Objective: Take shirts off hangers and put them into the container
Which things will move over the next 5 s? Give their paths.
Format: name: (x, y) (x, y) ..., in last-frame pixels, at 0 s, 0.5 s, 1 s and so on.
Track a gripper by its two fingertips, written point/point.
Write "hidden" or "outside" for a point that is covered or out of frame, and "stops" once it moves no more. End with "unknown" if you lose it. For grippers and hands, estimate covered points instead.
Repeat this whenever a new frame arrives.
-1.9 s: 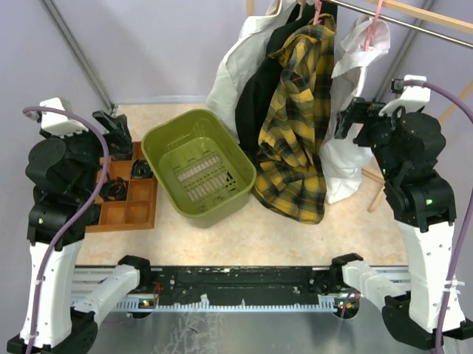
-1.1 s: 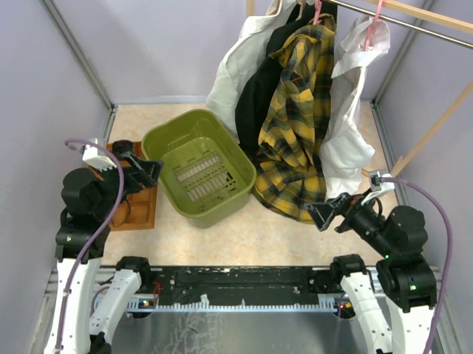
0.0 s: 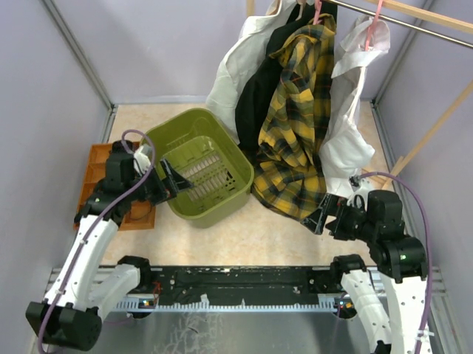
green plastic basket: (197, 167) (194, 172) (194, 174) (194, 174) (194, 174) (194, 174) (194, 174) (194, 174) (195, 172) (194, 170) (188, 166)
robot's left gripper: (177, 195)/(193, 186) (171, 198)/(192, 189) (148, 190)/(170, 179) (152, 213)/(175, 202) (136, 203)/(163, 194) (143, 202)/(167, 191) (151, 206)/(174, 196) (156, 207)/(177, 197) (158, 201)/(180, 190) (153, 188)/(175, 177) (140, 196)/(164, 184)
robot's right gripper: (302, 220)/(325, 224) (302, 217)/(325, 222) (301, 210)/(323, 211) (297, 216)/(318, 215) (292, 229)/(309, 225) (271, 230)/(295, 222) (243, 203)/(271, 195) (235, 187)/(262, 185) (212, 215)/(235, 208) (206, 221)/(229, 211) (203, 202)/(230, 195)

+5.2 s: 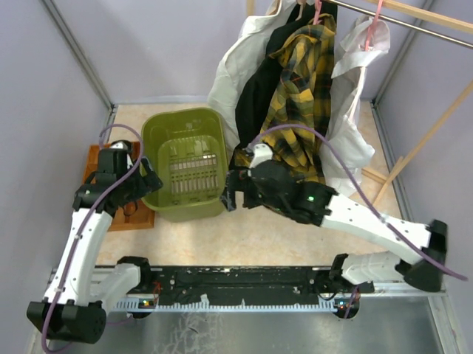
pink plastic hanger: (367, 49) (367, 49) (367, 49) (367, 49) (367, 49) (367, 49) (367, 49) (367, 49) (368, 47) (369, 45) (375, 44)
robot's left gripper: (137, 195)/(161, 183) (133, 187)/(156, 175) (138, 181)/(159, 171) (139, 180)/(159, 170) (140, 182)/(161, 172) (140, 182)/(160, 172) (140, 183)/(161, 173) (141, 183)/(162, 173) (141, 183)/(162, 173) (145, 183)/(165, 174) (146, 183)/(166, 174)
robot's right gripper: (220, 198)/(247, 190) (262, 215)/(278, 204) (299, 199)/(326, 200) (314, 212)/(347, 214) (297, 216)/(324, 221) (314, 194)/(341, 201) (333, 138)/(368, 146) (342, 97)/(378, 106) (352, 103)/(370, 108) (356, 116)/(364, 118) (368, 110)/(370, 110)

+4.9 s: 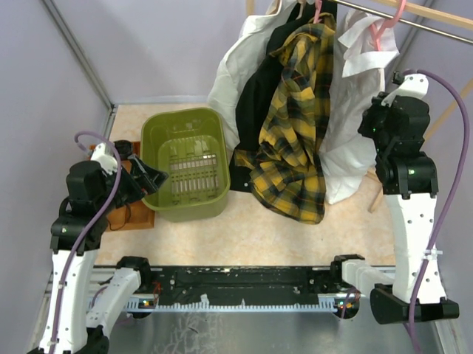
white collared shirt: (355, 105) (356, 108) (358, 112) (359, 115) (360, 112) (361, 110) (361, 110) (361, 112) stops
pink plastic hanger: (375, 44) (376, 47) (378, 51) (379, 52) (380, 49) (381, 47) (381, 48) (378, 49) (376, 49) (371, 48) (370, 50)
robot's right gripper: (367, 111)/(369, 112) (379, 106)/(381, 106) (383, 104)/(385, 104) (389, 96)/(391, 97) (363, 114)/(389, 121) (374, 115)/(376, 115) (379, 97)/(381, 97) (378, 98)/(388, 100) (364, 125)/(393, 131) (371, 123)/(372, 124) (382, 101)/(385, 101)

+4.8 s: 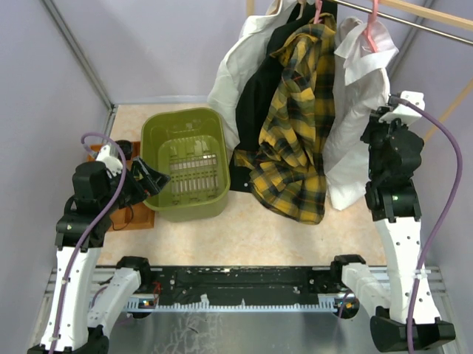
white collared shirt: (357, 113) (362, 117) (368, 120) (372, 124) (376, 123) (379, 123) (373, 137) (350, 179) (320, 205) (285, 218) (273, 224)
pink plastic hanger: (368, 47) (374, 55) (384, 60) (391, 62) (393, 58) (395, 54) (381, 73) (339, 132) (296, 173) (253, 199) (241, 205)
robot's left gripper: (148, 186)/(169, 177) (148, 186)/(168, 177) (149, 186)/(169, 177) (150, 186)/(170, 177) (150, 187)/(170, 177) (151, 185)/(171, 176) (152, 185)/(171, 176) (151, 183)/(170, 175) (162, 176)/(178, 172) (180, 181)/(186, 187) (201, 193)/(206, 192)
robot's right gripper: (376, 109)/(378, 109) (392, 101)/(394, 102) (403, 101)/(405, 102) (415, 99)/(417, 100) (410, 105)/(412, 106) (424, 79)/(427, 80) (435, 82)/(437, 83) (408, 142)/(410, 143) (344, 196)/(346, 195) (304, 187)/(305, 186) (292, 184)/(292, 184)

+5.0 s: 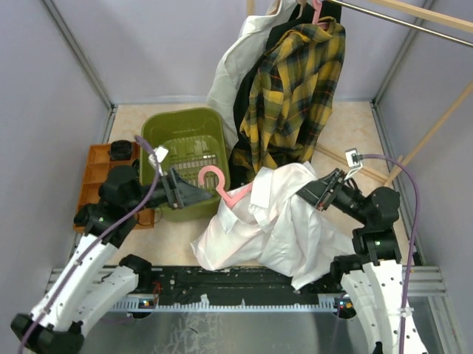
white collared shirt: (272, 224) (271, 230) (252, 224) (248, 232) (244, 241) (247, 237) (250, 232) stops
pink plastic hanger: (241, 205) (239, 209) (218, 191) (217, 203) (217, 214) (228, 205) (239, 195) (239, 196) stops
robot's left gripper: (205, 195)/(211, 194) (225, 198)/(228, 198) (210, 170)/(210, 170) (212, 181)/(212, 181) (226, 201)/(226, 201) (210, 179)/(221, 188) (234, 185)/(242, 193) (217, 182)/(232, 184) (233, 182)/(245, 187) (238, 182)/(249, 188) (234, 183)/(246, 187)
robot's right gripper: (291, 185)/(291, 184) (287, 192)/(287, 191) (286, 186)/(303, 176) (276, 189)/(287, 168) (249, 211)/(250, 193) (253, 207)/(253, 205) (255, 205)/(256, 204) (257, 208)/(258, 207) (257, 213)/(258, 211) stops

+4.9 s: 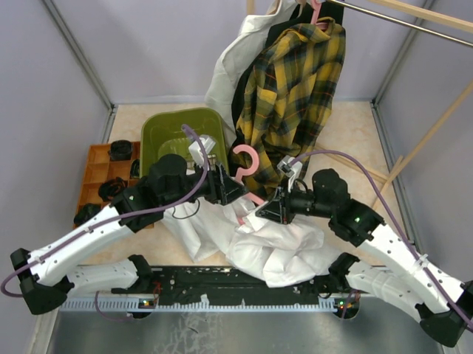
white collared shirt: (250, 234) (250, 235) (248, 236) (246, 237) (243, 237) (235, 235) (230, 234) (230, 235) (230, 237) (229, 240) (228, 241)
pink plastic hanger: (240, 198) (240, 201) (230, 200) (219, 199) (209, 200) (194, 199) (188, 197) (190, 199) (192, 201) (189, 204) (186, 206)
robot's left gripper: (236, 184)/(248, 188) (233, 178)/(246, 182) (242, 184)/(243, 184) (228, 179)/(230, 180) (217, 180)/(220, 180) (189, 179)/(193, 179) (193, 178)/(196, 177) (198, 180)/(201, 180) (195, 182)/(198, 182) (189, 186)/(191, 186) (185, 188)/(188, 187)
robot's right gripper: (257, 212)/(258, 211) (258, 215)/(259, 214) (258, 217)/(263, 210) (267, 209)/(267, 208) (273, 200)/(274, 199) (286, 200)/(286, 200) (262, 201)/(272, 193) (248, 189)/(265, 179) (259, 195)/(260, 194) (270, 201)/(271, 200) (270, 208)/(271, 207)

